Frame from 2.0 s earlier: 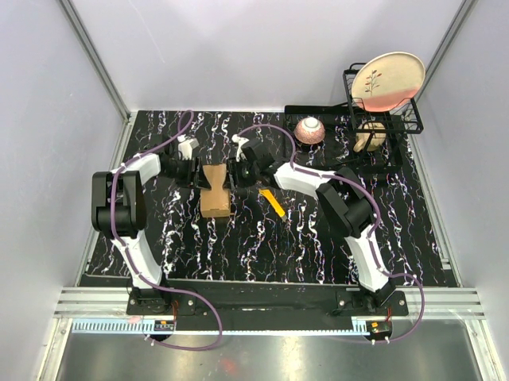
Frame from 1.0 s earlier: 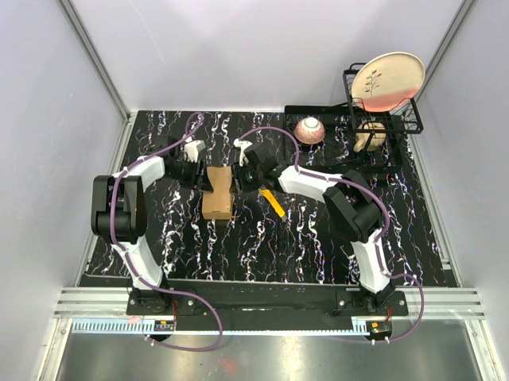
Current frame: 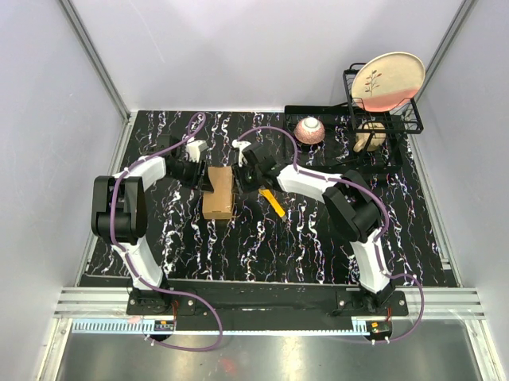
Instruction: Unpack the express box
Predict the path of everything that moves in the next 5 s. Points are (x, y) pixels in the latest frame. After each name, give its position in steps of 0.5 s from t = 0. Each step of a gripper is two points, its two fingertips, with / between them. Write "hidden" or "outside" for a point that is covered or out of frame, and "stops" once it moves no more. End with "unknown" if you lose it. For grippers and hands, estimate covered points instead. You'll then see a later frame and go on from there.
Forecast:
brown cardboard box: (218, 193) (218, 193) (218, 193) (221, 194) (225, 196) (228, 198) (231, 200) stops
left gripper: (214, 191)/(208, 182) (213, 192)/(208, 183) (213, 193)/(208, 184) (216, 195)/(211, 185) (218, 197)/(213, 187) (220, 198)/(216, 188) (222, 199)/(218, 190) (222, 199)/(218, 190) (222, 200)/(218, 190) (221, 201)/(218, 191) (220, 188)/(211, 183)
right gripper: (235, 191)/(233, 178) (232, 188)/(227, 174) (232, 188)/(224, 173) (236, 191)/(230, 176) (240, 192)/(238, 179) (244, 195)/(244, 180) (249, 195)/(251, 180) (250, 191)/(251, 177) (248, 192)/(246, 178) (247, 195)/(246, 180) (244, 193)/(241, 180)

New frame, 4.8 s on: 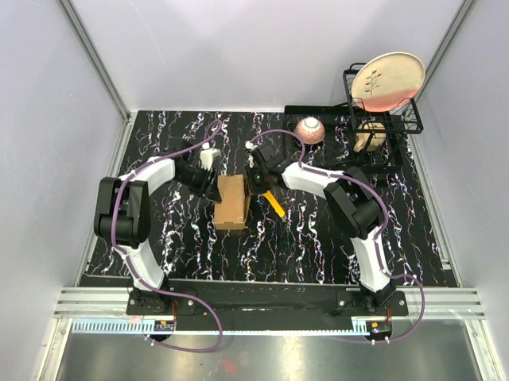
brown cardboard box: (231, 202) (231, 198) (231, 206) (230, 211) (228, 217) (228, 218) (228, 227) (227, 234) (222, 237) (220, 241) (225, 242)
left gripper: (221, 202)/(218, 193) (218, 154)/(197, 161) (212, 179)/(195, 185) (209, 189)/(195, 195) (209, 200)/(197, 203) (209, 207)/(198, 208) (213, 210)/(202, 211) (215, 213)/(204, 213) (211, 213)/(199, 213) (208, 217)/(196, 217) (207, 222)/(196, 222)
right gripper: (248, 195)/(246, 181) (235, 189)/(232, 179) (228, 206)/(227, 197) (227, 211)/(226, 202) (226, 217)/(224, 207) (226, 219)/(224, 209) (222, 230)/(221, 220) (220, 237)/(219, 227) (217, 241)/(216, 230) (217, 244)/(216, 233) (222, 245)/(221, 234)

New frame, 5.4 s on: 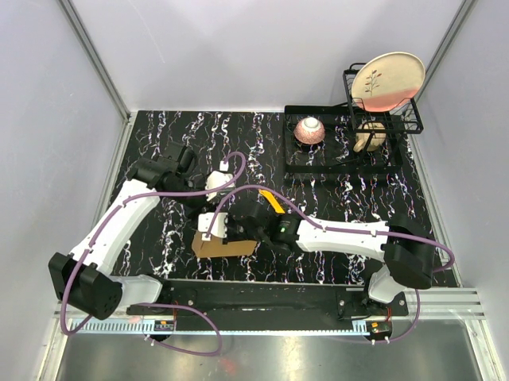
brown cardboard box: (225, 240) (237, 243) (245, 247) (247, 251) (224, 241) (222, 252) (222, 256) (221, 251) (217, 236) (218, 231) (220, 237)
left gripper: (207, 222)/(196, 222) (217, 222)/(208, 224) (224, 222)/(214, 225) (224, 223)/(214, 226) (202, 219)/(192, 223) (205, 229)/(193, 232) (207, 236)/(196, 239) (208, 235)/(197, 238) (209, 227)/(198, 231) stops
right gripper: (223, 244)/(221, 233) (228, 241)/(227, 231) (231, 239)/(230, 230) (229, 242)/(229, 232) (219, 236)/(219, 227) (220, 249)/(219, 239) (221, 257)/(219, 246) (222, 257)/(220, 246) (225, 250)/(226, 238) (233, 245)/(234, 233) (245, 237)/(244, 226)

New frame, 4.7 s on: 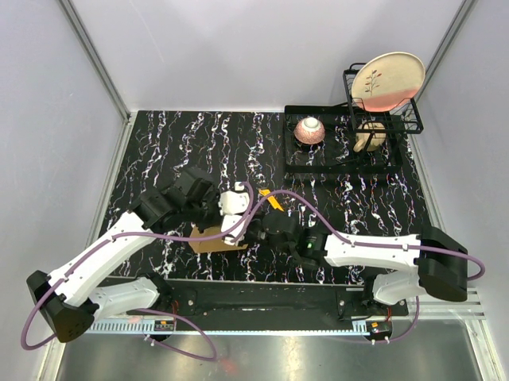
brown cardboard box: (219, 236) (220, 239) (219, 242) (219, 245) (215, 246) (214, 246) (214, 246) (213, 247) (210, 241) (216, 254) (215, 265)
left gripper: (212, 227)/(200, 232) (211, 231)/(199, 236) (205, 237)/(192, 241) (206, 233)/(192, 237) (206, 233)/(192, 238) (206, 233)/(192, 238) (206, 233)/(192, 238) (206, 233)/(192, 239) (204, 235)/(191, 240) (209, 239)/(196, 244) (213, 240)/(201, 245)
right gripper: (238, 245)/(238, 233) (251, 230)/(250, 218) (257, 229)/(255, 218) (250, 248)/(250, 236) (242, 255)/(243, 242) (240, 257)/(240, 244) (239, 260)/(239, 246) (236, 262)/(237, 248) stops

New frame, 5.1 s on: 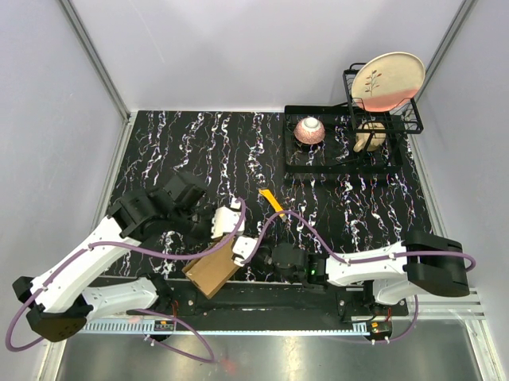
brown cardboard box: (215, 265) (216, 264) (216, 264) (216, 264) (216, 264) (215, 264) (214, 264) (214, 264) (213, 263) (209, 250) (200, 214)
left gripper: (213, 240)/(201, 244) (205, 232)/(191, 233) (212, 237)/(197, 236) (219, 243)/(203, 239) (217, 242)/(202, 238) (216, 240)/(201, 237) (214, 239)/(200, 236) (217, 240)/(203, 238) (221, 236)/(208, 240) (216, 225)/(204, 229) (198, 202)/(185, 211)
right gripper: (234, 261)/(235, 248) (246, 254)/(242, 242) (250, 254)/(244, 242) (253, 254)/(246, 241) (247, 256)/(245, 243) (241, 257)/(244, 245) (234, 259)/(243, 248) (234, 259)/(243, 248) (235, 259)/(244, 248) (243, 260)/(247, 249) (260, 252)/(255, 235)

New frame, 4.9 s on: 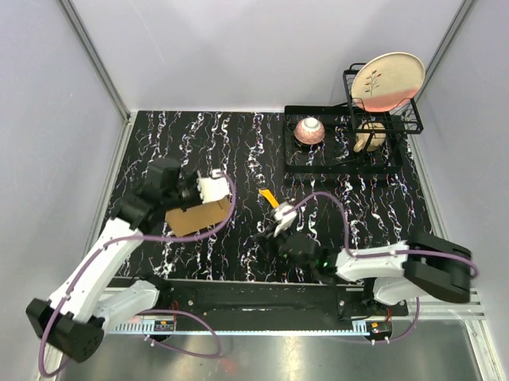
brown cardboard box: (199, 214) (206, 210) (212, 213) (211, 216) (209, 221) (211, 226) (213, 231) (209, 224) (211, 234) (215, 231) (220, 228)
left gripper: (196, 202)/(183, 210) (214, 196)/(203, 212) (216, 198)/(205, 214) (212, 202)/(201, 218) (209, 207)/(198, 223) (204, 215)/(191, 229) (199, 223)/(185, 235) (212, 213)/(196, 223) (224, 205)/(212, 214) (228, 201)/(219, 210) (233, 197)/(226, 206)
right gripper: (262, 254)/(254, 237) (241, 238)/(261, 222) (233, 227)/(247, 204) (226, 219)/(239, 195) (224, 225)/(240, 202) (228, 235)/(243, 214) (231, 245)/(246, 226) (242, 233)/(246, 218) (258, 251)/(248, 235) (245, 260)/(234, 245) (226, 263)/(217, 249)

